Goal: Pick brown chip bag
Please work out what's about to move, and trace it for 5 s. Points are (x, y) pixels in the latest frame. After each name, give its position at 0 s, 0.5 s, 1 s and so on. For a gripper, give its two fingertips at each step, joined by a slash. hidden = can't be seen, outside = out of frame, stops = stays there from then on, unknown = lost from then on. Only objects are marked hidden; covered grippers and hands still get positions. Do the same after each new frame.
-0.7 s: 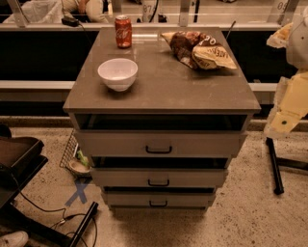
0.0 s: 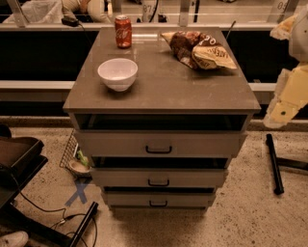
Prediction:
robot gripper: (269, 123)/(272, 34) (259, 95)/(262, 36) (249, 66)/(252, 39) (239, 45)/(243, 39) (231, 39)/(235, 33) (217, 31)/(222, 26) (192, 28)/(197, 23) (182, 40)/(187, 33) (181, 52)/(186, 43) (186, 58)/(189, 50) (189, 56)/(191, 52)

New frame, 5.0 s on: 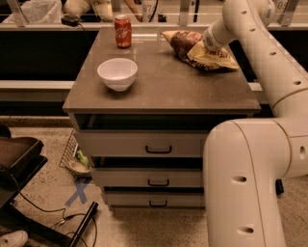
brown chip bag: (199, 50) (199, 49) (199, 48) (199, 48) (199, 48) (199, 48) (199, 48) (198, 43) stops
robot gripper: (189, 56)/(191, 52) (190, 54)/(191, 51) (190, 54)/(192, 51) (190, 54)/(192, 51) (190, 54)/(192, 51) (190, 54)/(192, 51) (190, 54)/(192, 51) (189, 47)/(191, 44) stops

